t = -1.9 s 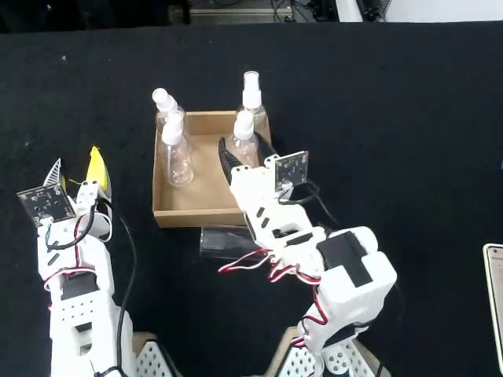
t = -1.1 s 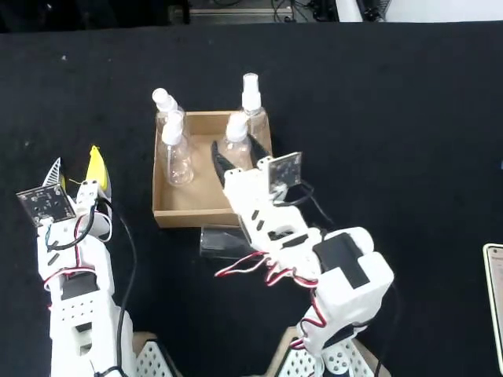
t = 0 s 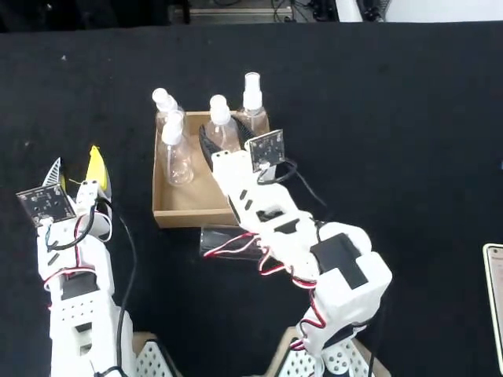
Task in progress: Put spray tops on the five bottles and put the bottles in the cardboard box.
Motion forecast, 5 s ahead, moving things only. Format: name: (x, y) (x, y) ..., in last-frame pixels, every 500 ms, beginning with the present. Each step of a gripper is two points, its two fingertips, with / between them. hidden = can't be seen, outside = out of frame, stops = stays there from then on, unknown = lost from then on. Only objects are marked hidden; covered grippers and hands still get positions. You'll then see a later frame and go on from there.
clear bottle with white spray top: (223, 133) (215, 137) (216, 135) (214, 140) (213, 144) (214, 144) (215, 144) (215, 145) (210, 146) stops
right gripper: (202, 125)/(233, 116) (195, 130)/(225, 120) (195, 128)/(225, 118) (193, 131)/(223, 120) (191, 134)/(222, 122) (192, 135)/(223, 122) (194, 136)/(225, 122) (194, 137)/(226, 122) (188, 140)/(219, 124) (188, 142)/(227, 125) (187, 131)/(232, 110)

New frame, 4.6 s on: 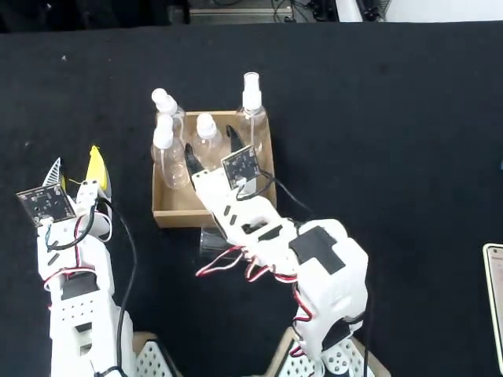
left gripper: (61, 158)/(94, 146) (61, 158)/(94, 146) (61, 158)/(94, 146) (62, 161)/(96, 150) (65, 167)/(100, 157) stops
right gripper: (188, 143)/(229, 125) (187, 128)/(233, 107) (185, 112)/(237, 88) (218, 126)/(270, 106) (273, 159)/(323, 147) (310, 191)/(356, 184) (276, 220)/(312, 202) (243, 248)/(269, 219) (231, 262)/(251, 227) (232, 264)/(249, 229) (236, 263)/(251, 231)

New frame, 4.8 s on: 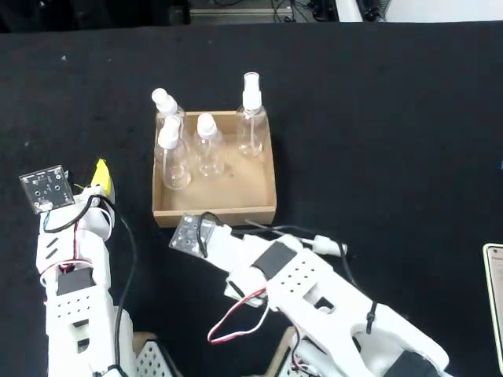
clear plastic bottle: hidden hidden hidden hidden hidden hidden (407, 243) (409, 247) (406, 250) (406, 255) (422, 271)
right gripper: (232, 262)/(247, 230) (243, 263)/(258, 232) (254, 265)/(269, 235) (266, 264)/(283, 235) (309, 248)/(330, 229) (413, 215)/(443, 234) (400, 226)/(425, 250) (402, 229)/(422, 257) (403, 232)/(412, 263) (403, 242)/(409, 266) (404, 273)/(437, 262)

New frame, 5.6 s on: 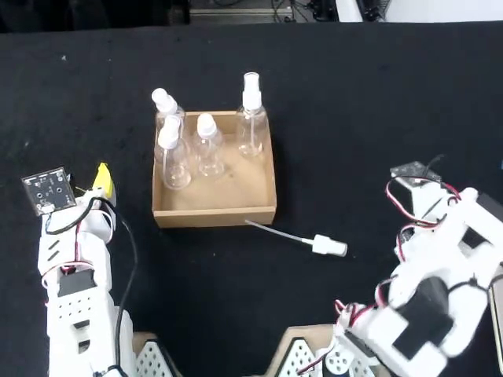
clear plastic bottle: (420, 276) (426, 265) (427, 263) (426, 262) (426, 258) (451, 210) hidden hidden hidden hidden hidden
left gripper: (68, 173)/(103, 163) (68, 173)/(103, 163) (68, 173)/(103, 163) (68, 173)/(103, 163) (52, 174)/(88, 163) (20, 99)/(65, 86) (249, 167)/(279, 200) (302, 225)/(313, 260) (328, 241)/(334, 277) (331, 234)/(341, 268) (314, 243)/(322, 271)
right gripper: (402, 276)/(434, 262) (407, 266)/(438, 251) (408, 264)/(439, 248) (407, 264)/(437, 247) (408, 258)/(439, 243) (434, 206)/(469, 206) outside outside outside outside outside

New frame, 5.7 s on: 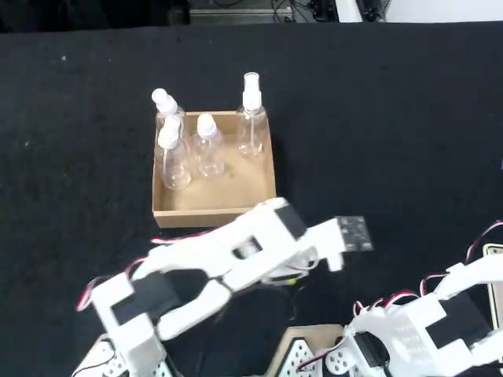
clear plastic bottle: hidden hidden hidden (479, 273) (479, 273) (479, 273) (479, 273) (478, 273) (431, 245) (353, 197) (282, 167)
white spray top with tube: hidden hidden hidden hidden hidden (206, 268) (206, 271) (204, 276) (188, 235) (164, 161) (148, 93)
left gripper: (292, 256)/(296, 275) (244, 267)/(249, 286) (237, 263)/(242, 281) (239, 258)/(244, 276) (241, 256)/(246, 274) (243, 258)/(249, 277) (245, 261)/(250, 279) (238, 267)/(242, 285) (207, 224)/(219, 238) (163, 146)/(189, 154) (131, 75)/(171, 76)
right gripper: outside outside outside (465, 264)/(498, 275) (465, 264)/(498, 275) (465, 264)/(498, 275) (465, 264)/(498, 275) (464, 264)/(497, 275) (414, 237)/(449, 244) (332, 190)/(371, 190) (255, 162)/(297, 156)

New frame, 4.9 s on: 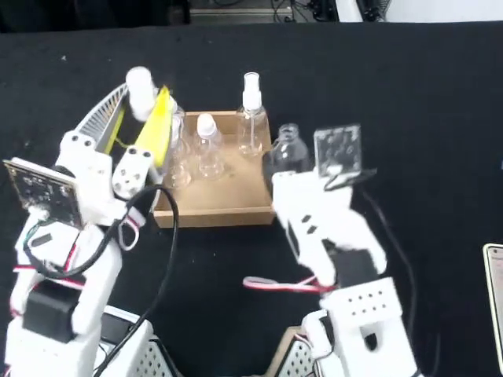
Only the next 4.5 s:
clear plastic bottle: (291, 159) (253, 186) (255, 186) (255, 186) (256, 185) (260, 180) (256, 174) (253, 168) (250, 163) (248, 160)
white spray top with tube: (145, 102) (206, 107) (235, 116) (243, 117) (245, 137) (257, 151) (255, 147) (253, 142) (251, 138) (249, 136)
left gripper: (128, 83)/(166, 86) (189, 86)/(230, 94) (221, 94)/(259, 104) (229, 97)/(265, 105) (219, 112)/(253, 121) (176, 113)/(219, 122) (135, 129)/(175, 131) (95, 146)/(132, 139) (63, 159)/(97, 146) (66, 158)/(100, 146)
right gripper: (266, 152)/(309, 148) (228, 177)/(262, 164) (229, 178)/(260, 163) (229, 178)/(260, 163) (230, 176)/(263, 162) (237, 167)/(274, 156) (234, 160)/(271, 150) (231, 154)/(268, 144) (228, 148)/(264, 140) (227, 147)/(261, 140)

